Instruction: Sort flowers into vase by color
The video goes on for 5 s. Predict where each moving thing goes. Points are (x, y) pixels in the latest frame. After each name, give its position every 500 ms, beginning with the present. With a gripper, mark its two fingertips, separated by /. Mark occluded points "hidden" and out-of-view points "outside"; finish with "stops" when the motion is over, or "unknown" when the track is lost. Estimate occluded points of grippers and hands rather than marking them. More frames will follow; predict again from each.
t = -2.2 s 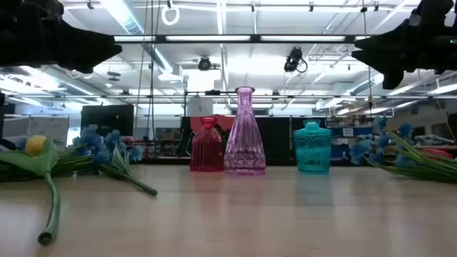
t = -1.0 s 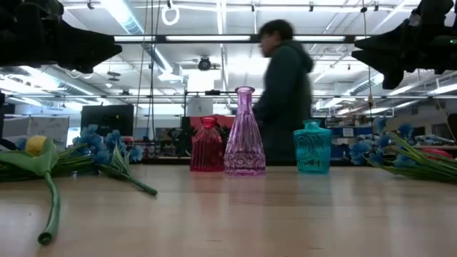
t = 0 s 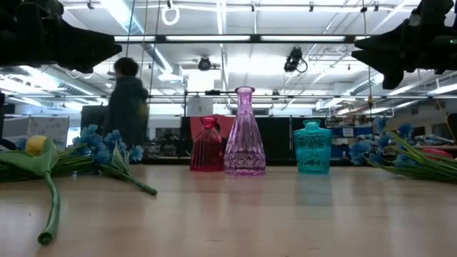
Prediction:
red tulip: (444, 158) (444, 158) (444, 158) (444, 158) (444, 158) (444, 158) (444, 158) (444, 158) (444, 158) (443, 158) (436, 148)
blue flower bunch: (413, 156) (413, 156) (413, 156) (413, 156) (413, 156) (413, 156) (413, 156) (413, 156) (413, 156) (411, 156) (403, 157)
robot's left gripper: (121, 47)/(113, 39) (119, 39)/(112, 28) (120, 41)/(114, 28) (120, 39)/(116, 22) (125, 40)/(124, 26) (124, 33)/(123, 19) (123, 29)/(123, 19) (124, 33)/(124, 23) (125, 37)/(125, 28) (125, 41)/(125, 37) (125, 42)/(125, 38)
robot's right gripper: (354, 46)/(352, 55) (355, 40)/(353, 49) (360, 26)/(356, 38) (353, 57)/(351, 70) (325, 11)/(319, 27) (384, 54)/(390, 73) outside outside outside outside outside

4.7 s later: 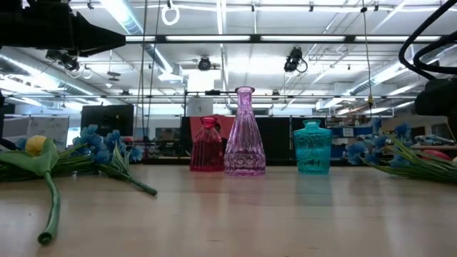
red tulip: (443, 158) (431, 140) (419, 122) (365, 80) (321, 43) (300, 53) (294, 69) (292, 82) (298, 84) stops
blue flower bunch: (410, 156) (398, 157) (387, 157) (382, 157) stops
robot's left gripper: (125, 42)/(125, 38) (125, 42)/(125, 38) (125, 35)/(125, 27) (120, 24)/(122, 12) (117, 23)/(120, 10) (117, 24)/(121, 11) (118, 26)/(121, 13) stops
robot's right gripper: outside outside outside (370, 91)/(371, 91) (319, 39)/(319, 39) (298, 55)/(298, 55) (294, 73)/(294, 73) (294, 87)/(294, 87) (296, 85)/(300, 88) (332, 80)/(335, 89) (383, 77)/(393, 96)

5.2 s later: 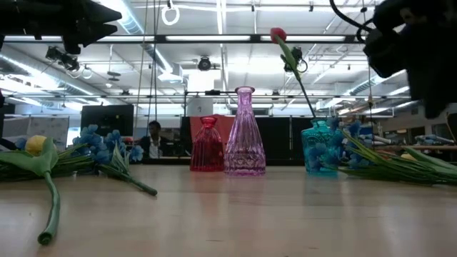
red tulip: (298, 87) (298, 87) (298, 87) (298, 87) (296, 87) (290, 84) stops
red tulip: (430, 162) (430, 162) (428, 163) (403, 163) (407, 149) (401, 109) (377, 69) (355, 36) (342, 33) (320, 49) (306, 56)
blue flower bunch: (382, 157) (382, 157) (382, 157) (363, 157) stops
robot's right gripper: (418, 100)/(433, 116) outside outside outside outside outside (418, 80)/(418, 80) (352, 35)/(353, 35) (341, 31)/(342, 31) (316, 52)/(317, 52) (303, 57)/(304, 57)

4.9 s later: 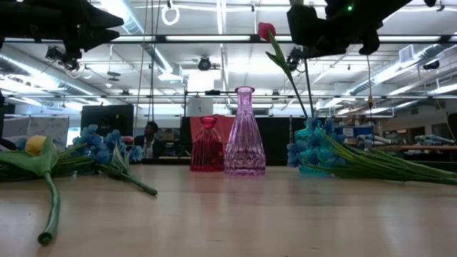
red tulip: (290, 84) (290, 84) (290, 84) (301, 84) (301, 88) stops
red tulip: (306, 54) (306, 66) (308, 82) (296, 78) stops
robot's left gripper: (120, 33)/(123, 22) (120, 35)/(124, 24) (120, 35)/(124, 24) (120, 35)/(124, 24) (122, 39)/(125, 27) (124, 38)/(125, 25) (125, 39)/(124, 25) (125, 31)/(119, 15) (127, 40)/(121, 22) (124, 85)/(118, 62) (90, 107)/(110, 69)
robot's right gripper: (304, 56)/(305, 56) (306, 76)/(306, 76) (310, 102)/(311, 102) (305, 106)/(309, 107) (303, 89)/(313, 92) (310, 74)/(319, 79) (325, 53)/(328, 65) (362, 55)/(363, 76) (422, 104)/(425, 120) (403, 122)/(406, 133) (372, 112)/(374, 119)

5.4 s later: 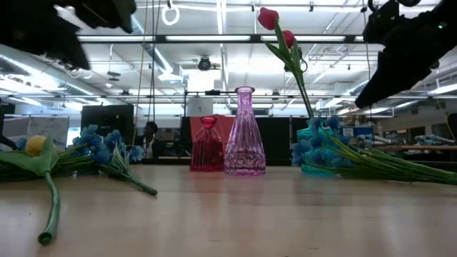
yellow tulip: (41, 178) (41, 178) (41, 178) (41, 177) (45, 157) (99, 85) (146, 43) (184, 40) (207, 36) (210, 40) (210, 43)
blue flower bunch: (119, 166) (119, 166) (119, 166) (119, 166) (125, 165) (135, 165) (141, 164) stops
blue flower bunch: (59, 157) (59, 157) (59, 157) (60, 157) (67, 157) (73, 158) stops
robot's left gripper: (87, 66)/(126, 32) outside/(70, 134) (35, 182)/(88, 176) (32, 176)/(64, 175) (32, 187)/(38, 187) (92, 109)/(97, 109) (168, 30)/(171, 30) (188, 38)/(190, 38) (216, 32)/(218, 32) (218, 32)/(219, 31) (215, 28)/(216, 26)
robot's right gripper: (357, 104)/(358, 106) (352, 100)/(352, 98) (357, 101)/(353, 99) (371, 95)/(363, 93) (378, 92)/(368, 90) (372, 97)/(363, 94) (363, 80)/(358, 80) (350, 31)/(349, 38) (339, 25)/(340, 32) (337, 22)/(339, 29) (335, 24)/(338, 32)

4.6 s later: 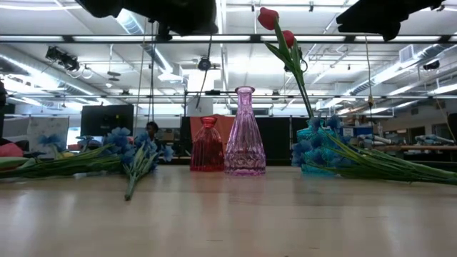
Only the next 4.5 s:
yellow tulip: (209, 41) (211, 43) (208, 57) (209, 73) (210, 86) (209, 94) (208, 103) (208, 109) stops
robot's left gripper: (215, 30)/(217, 29) (214, 31)/(216, 30) (209, 42)/(210, 41) (215, 68)/(216, 67) (214, 81)/(217, 79) (211, 87)/(219, 82) (195, 74)/(206, 67) (144, 90)/(158, 78) (173, 70)/(185, 57) (190, 48)/(200, 37)
robot's right gripper: (337, 22)/(339, 30) (335, 25)/(338, 32) (335, 25)/(338, 32) (335, 24)/(338, 32) (335, 23)/(337, 31) (335, 23)/(337, 31) (335, 23)/(337, 31) (337, 36)/(338, 40) (394, 106)/(392, 111) (445, 164)/(446, 166)

